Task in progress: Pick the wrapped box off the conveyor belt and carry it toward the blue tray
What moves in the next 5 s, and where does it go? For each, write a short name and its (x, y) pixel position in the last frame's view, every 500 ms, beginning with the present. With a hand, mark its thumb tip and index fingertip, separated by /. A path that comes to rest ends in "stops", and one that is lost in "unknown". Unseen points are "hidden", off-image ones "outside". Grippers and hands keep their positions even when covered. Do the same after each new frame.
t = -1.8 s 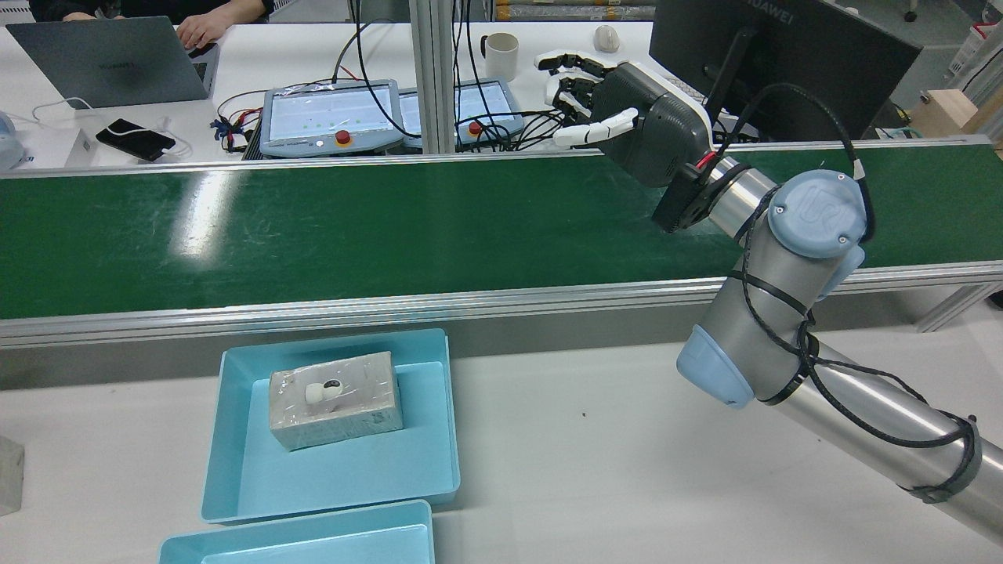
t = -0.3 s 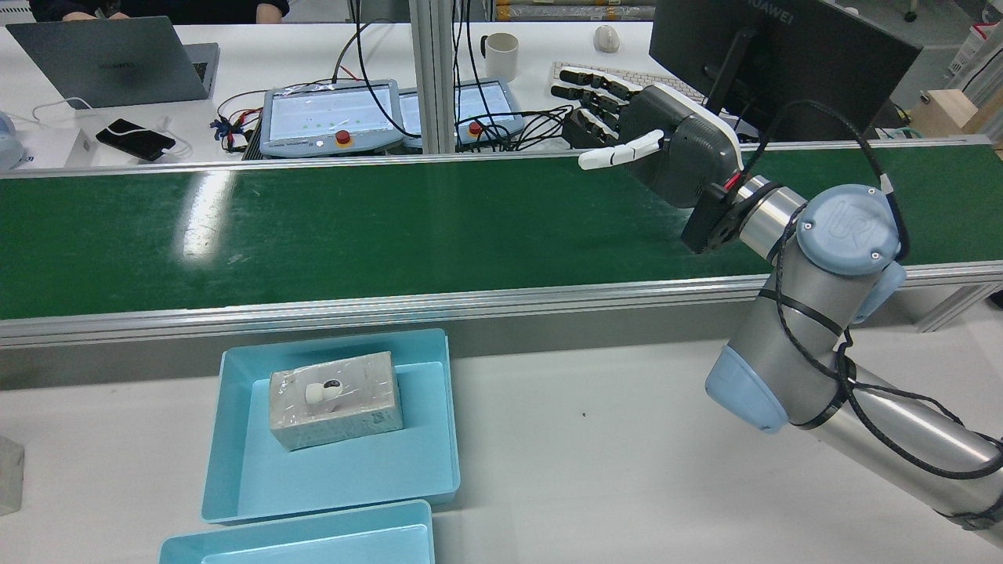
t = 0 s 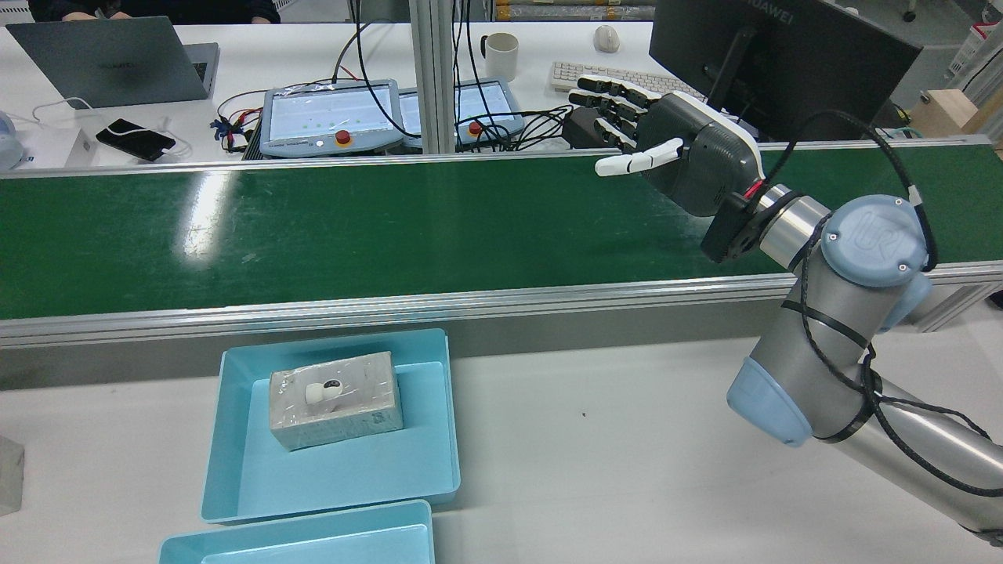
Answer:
plastic-wrapped white box: hidden hidden hidden (2, 232) (5, 229) (13, 221) (20, 212) (33, 206) (50, 204) (68, 202) (89, 202)

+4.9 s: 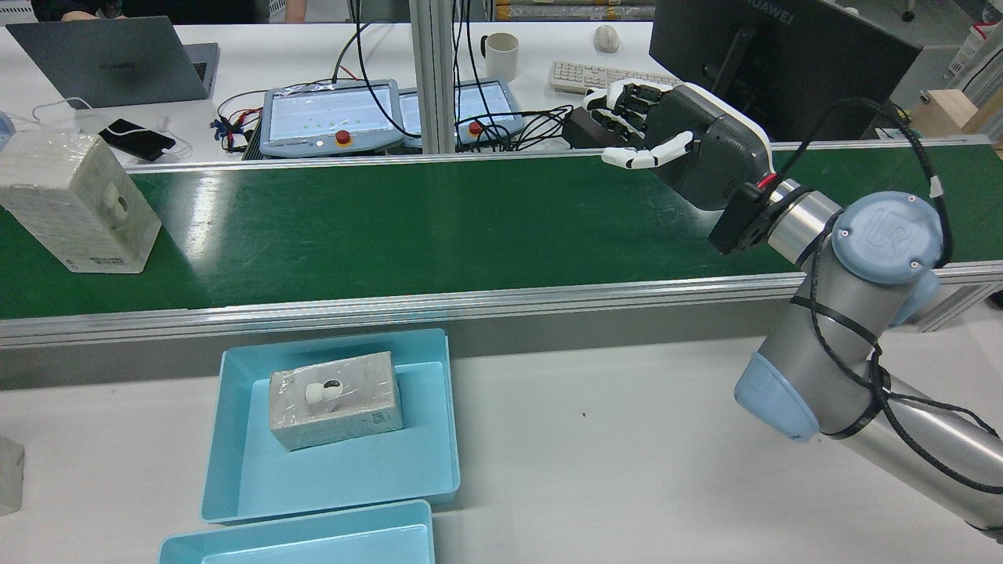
plastic-wrapped white box: (85, 202) (108, 201) (131, 200) (154, 199) (177, 198) (201, 197) (226, 195) (251, 194) (276, 193) (300, 192) (325, 190)
five-fingered robot hand: (605, 157)/(588, 100) (593, 158)/(574, 97) (580, 160)/(560, 94) (572, 163)/(549, 92) (579, 170)/(554, 98) (590, 177)/(563, 104) (624, 179)/(597, 103) (661, 176)/(631, 95) (650, 171)/(622, 93) (639, 166)/(613, 90) (626, 165)/(600, 89)

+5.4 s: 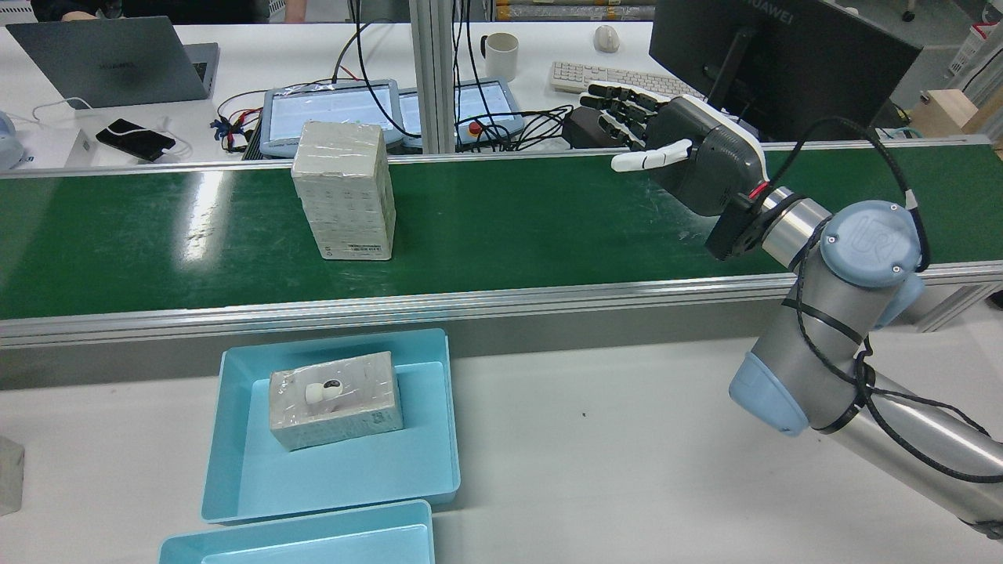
plastic-wrapped white box: (345, 190) (368, 189) (392, 188) (415, 186) (440, 186) (465, 185) (491, 183) (505, 185) (509, 187) (491, 203) (432, 273)
five-fingered robot hand: (614, 165)/(588, 88) (598, 185)/(571, 108) (588, 188)/(559, 114) (588, 186)/(559, 114) (588, 188)/(559, 114) (577, 199)/(550, 125) (550, 196)/(525, 119) (514, 207)/(497, 127) (505, 216)/(492, 133) (494, 219)/(480, 132) (441, 265)/(429, 191)

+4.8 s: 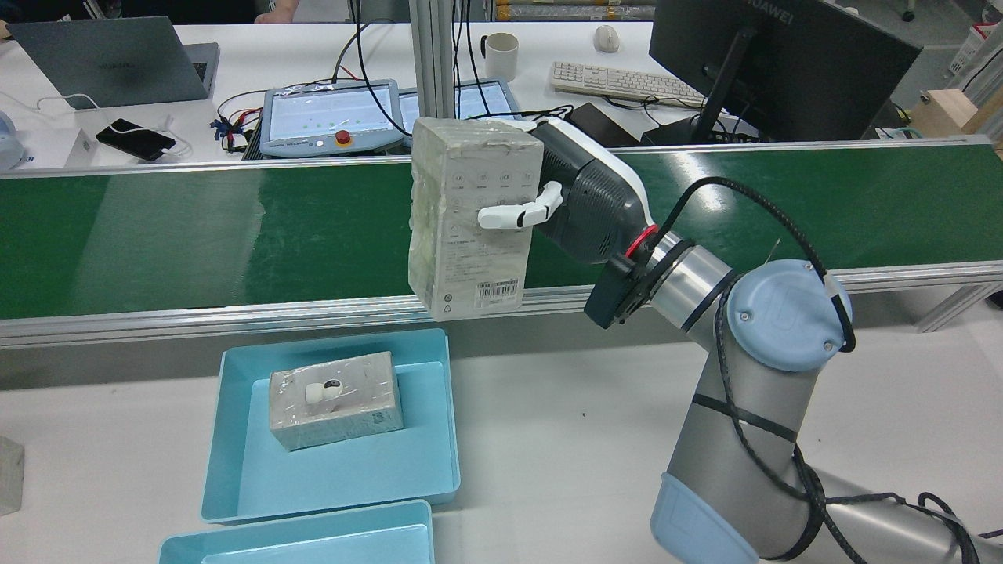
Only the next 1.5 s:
plastic-wrapped white box: (473, 218) (379, 343) (325, 410) (288, 461)
five-fingered robot hand: (481, 218)/(465, 132) (391, 337)/(380, 262) (351, 441)/(328, 302) (349, 453)/(318, 280)

